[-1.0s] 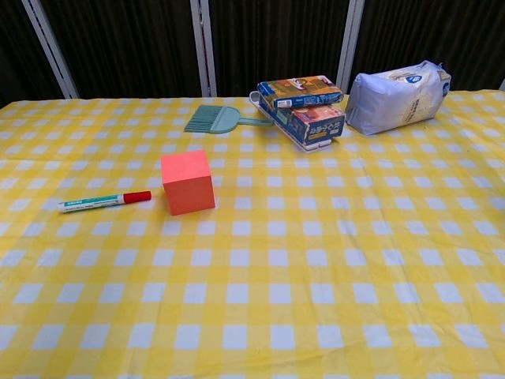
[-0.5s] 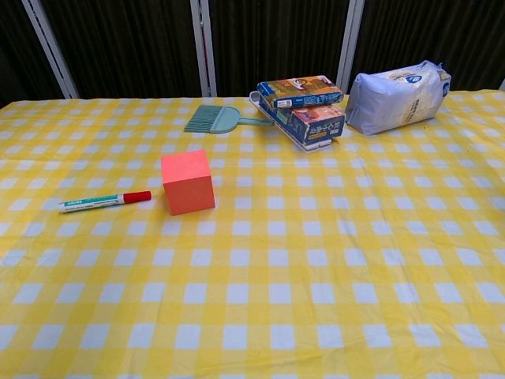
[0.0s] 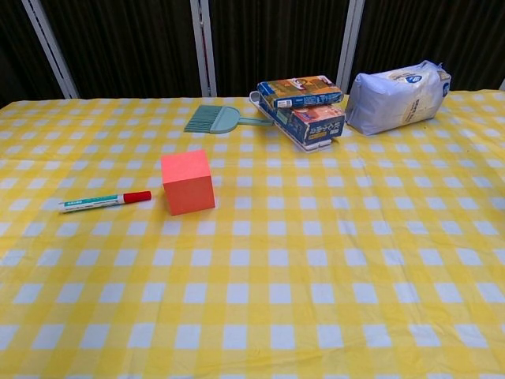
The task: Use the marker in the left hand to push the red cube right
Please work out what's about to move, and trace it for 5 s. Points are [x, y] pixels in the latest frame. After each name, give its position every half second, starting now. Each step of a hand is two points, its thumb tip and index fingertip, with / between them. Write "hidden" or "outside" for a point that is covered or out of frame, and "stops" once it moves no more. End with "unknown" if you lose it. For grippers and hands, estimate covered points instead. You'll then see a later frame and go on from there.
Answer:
red-capped marker: [105, 201] [105, 201] [105, 201] [105, 201] [104, 200] [98, 188] [126, 185] [168, 188] [177, 188] [203, 190] [236, 191]
red cube: [188, 182] [188, 182] [188, 182] [188, 182] [188, 182] [189, 182] [197, 182] [232, 186] [245, 188] [269, 190] [308, 194]
left robot hand: outside [22, 178]/[24, 160] [64, 194]/[67, 177] [90, 203]/[93, 189] [93, 205]/[96, 195] [88, 194]/[91, 184] [117, 191]/[120, 182] [158, 194]/[160, 184] [165, 194]/[168, 184] [192, 196]/[193, 186] [224, 197]/[225, 187]

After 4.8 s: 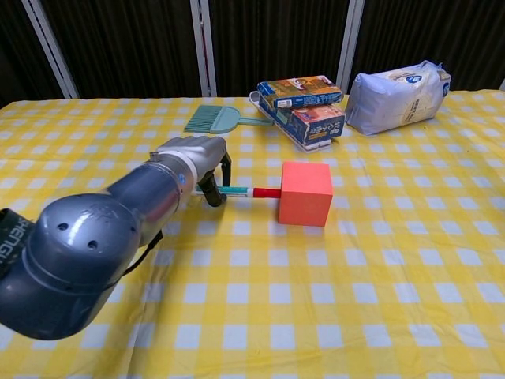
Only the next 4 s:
red-capped marker: [238, 192] [233, 189] [265, 194] [301, 203] [259, 178] [140, 164] [113, 191] [92, 212] [92, 212]
red cube: [305, 193] [314, 195] [338, 199] [371, 205] stops
left robot hand: [225, 197]/[226, 188] [222, 195]/[223, 186] [251, 199]/[252, 189] [284, 208]/[286, 197] [248, 184]/[249, 174] [129, 170]/[132, 159] [94, 187]/[104, 159] [65, 201]/[81, 159] outside

